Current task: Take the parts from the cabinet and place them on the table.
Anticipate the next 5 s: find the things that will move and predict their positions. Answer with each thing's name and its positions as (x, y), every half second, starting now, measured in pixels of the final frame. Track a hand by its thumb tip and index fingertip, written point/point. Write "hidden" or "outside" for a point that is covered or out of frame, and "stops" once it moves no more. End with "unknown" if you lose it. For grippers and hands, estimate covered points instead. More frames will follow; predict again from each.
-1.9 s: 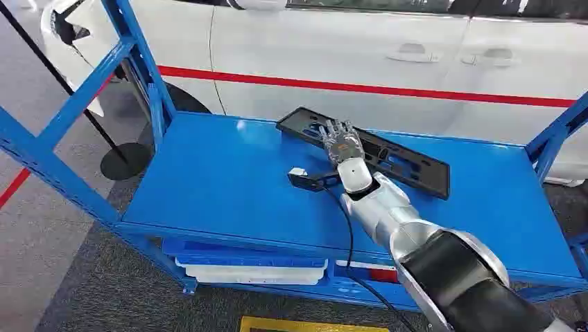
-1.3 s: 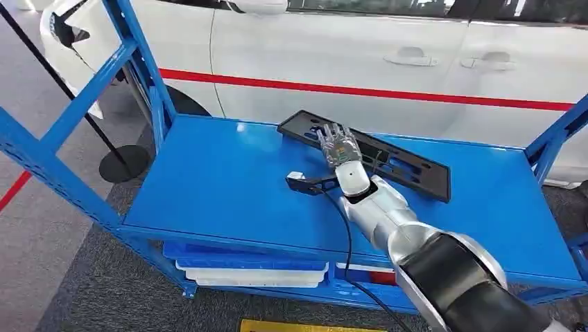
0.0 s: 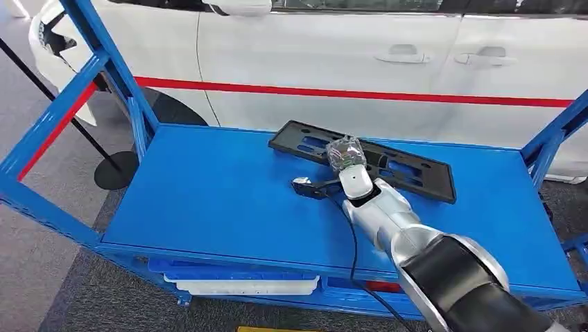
black license plate holder: (366, 160) (367, 157) (368, 154) (358, 155) (345, 161) (338, 168) (340, 174) (345, 176) (352, 176) (352, 174) (333, 169)
right robot hand: (328, 161)/(329, 144) (330, 160)/(331, 142) (331, 159)/(332, 140) (323, 163)/(325, 143) (311, 170)/(314, 149) (305, 178)/(306, 158) (307, 185)/(306, 166) (311, 187)/(309, 168) (317, 187)/(316, 168) (316, 185)/(316, 166) (306, 183)/(301, 166)

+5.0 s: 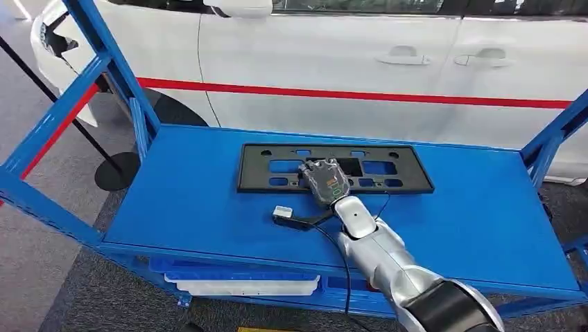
black license plate holder: (333, 169) (334, 173) (337, 177) (334, 182) (337, 182) (338, 189) (336, 194) (333, 194) (330, 194) (333, 207) (328, 226)
right robot hand: (306, 183)/(301, 166) (310, 188)/(306, 171) (310, 196)/(305, 179) (309, 199)/(304, 183) (310, 199)/(306, 182) (311, 206)/(307, 189) (310, 212)/(306, 194) (308, 211)/(304, 194) (306, 210)/(303, 194) (311, 221)/(308, 204) (311, 236)/(307, 219)

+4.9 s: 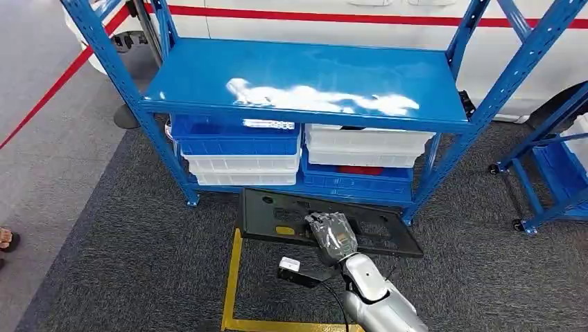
black license plate holder: (328, 223) (327, 238) (331, 237) (335, 237) (336, 236) (329, 233) (325, 228) (324, 228) (321, 226) (320, 224) (326, 227)
right robot hand: (311, 234)/(307, 217) (311, 244)/(309, 227) (315, 244)/(313, 226) (318, 245)/(318, 226) (319, 245)/(320, 226) (312, 240)/(311, 222) (309, 238)/(307, 219) (308, 238)/(307, 219) (307, 236)/(305, 216) (307, 234)/(305, 214) (312, 235)/(311, 216)

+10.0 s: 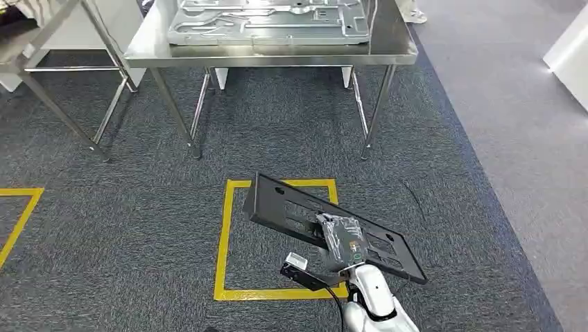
black license plate holder: (335, 228) (334, 228) (347, 207) (354, 192) (375, 167) (380, 166) (384, 164) (388, 161) (388, 162) (392, 153) (400, 116)
right robot hand: (319, 237)/(317, 216) (318, 238)/(316, 218) (321, 218)/(318, 200) (324, 204)/(322, 186) (338, 182)/(333, 166) (342, 181)/(337, 164) (342, 181)/(339, 164) (343, 181)/(340, 164) (345, 179)/(341, 162) (350, 168)/(345, 152) (355, 135)/(351, 119)

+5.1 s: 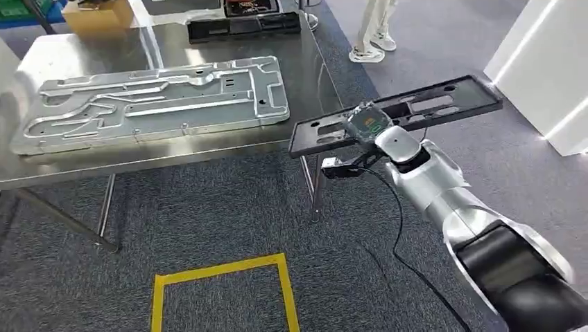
black license plate holder: (393, 116) (370, 126) (352, 109) (343, 101) (343, 109) (340, 116) (327, 129) (307, 132) (296, 132) (296, 141) (296, 144)
right robot hand: (349, 137)/(345, 120) (336, 143)/(334, 126) (316, 126)/(312, 108) (304, 117)/(300, 100) (304, 127)/(300, 109) (302, 134)/(298, 116) (296, 144)/(292, 125) (282, 143)/(277, 123) (272, 141)/(267, 117) (266, 151)/(265, 114) (243, 162)/(245, 113)

